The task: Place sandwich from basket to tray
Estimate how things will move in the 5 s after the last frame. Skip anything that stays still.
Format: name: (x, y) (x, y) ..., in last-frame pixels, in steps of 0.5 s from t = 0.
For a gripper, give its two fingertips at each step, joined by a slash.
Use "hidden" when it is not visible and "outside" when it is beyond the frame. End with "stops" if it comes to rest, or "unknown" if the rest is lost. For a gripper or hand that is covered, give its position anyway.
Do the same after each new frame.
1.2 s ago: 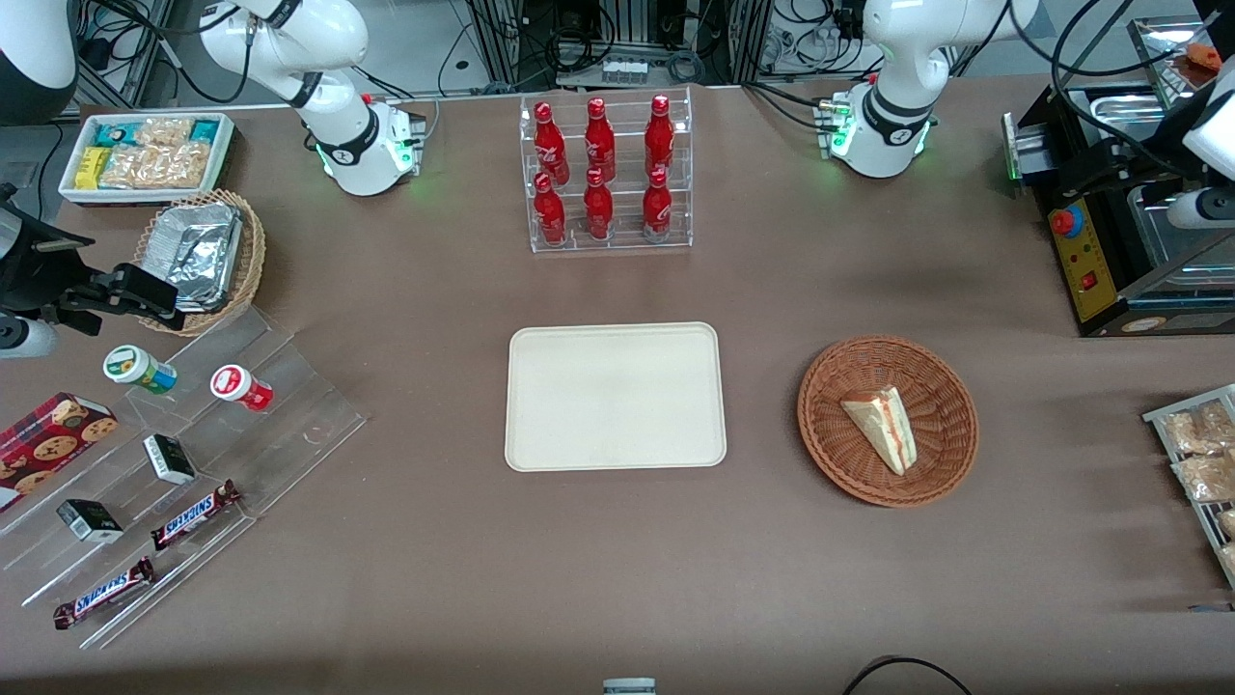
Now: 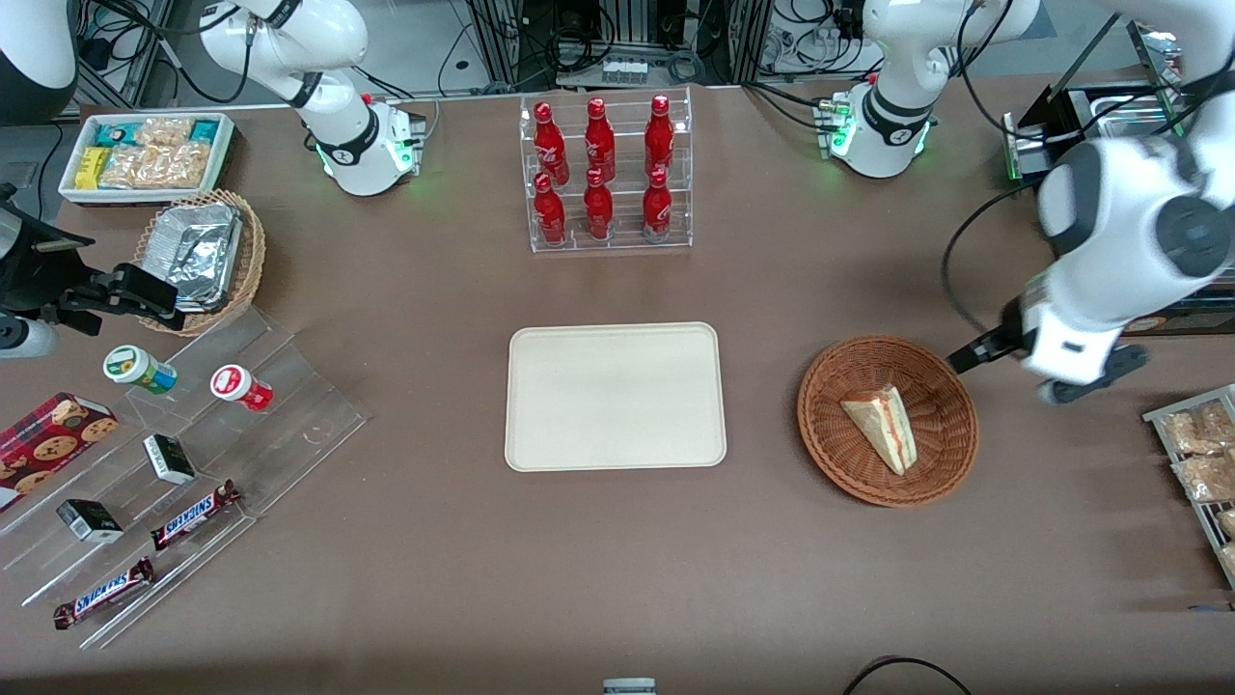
triangular sandwich: (882, 427) (882, 427) (882, 427) (881, 425) (874, 410) (800, 401) (670, 398) (653, 402) (637, 406) (621, 411) (619, 411)
right gripper: (1025, 375)/(1052, 380) (916, 416)/(943, 423) (888, 423)/(917, 429) (883, 426)/(912, 422) (874, 413)/(902, 407) (795, 403)/(823, 398) (656, 394)/(685, 394) (638, 398)/(668, 398) (621, 403)/(651, 401) (603, 407)/(634, 405) (711, 394)/(745, 394)

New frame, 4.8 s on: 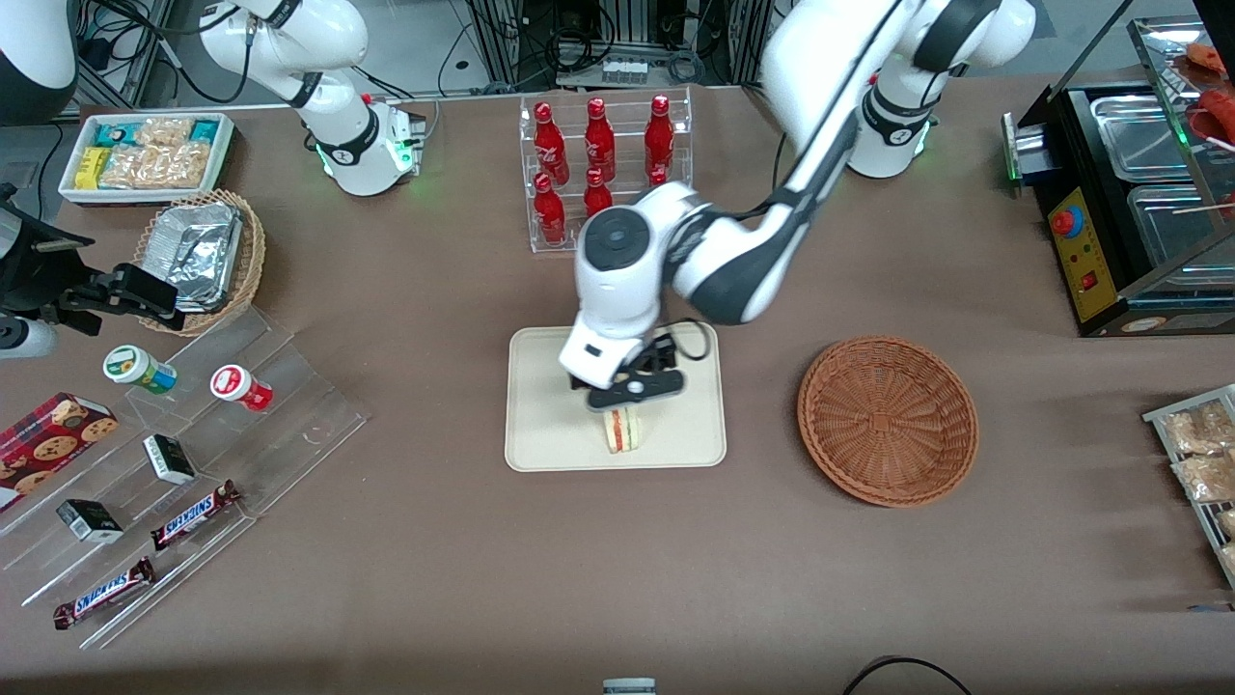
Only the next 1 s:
right gripper: (606, 400)/(639, 396) (834, 387)/(868, 392) (1034, 347)/(1069, 355)

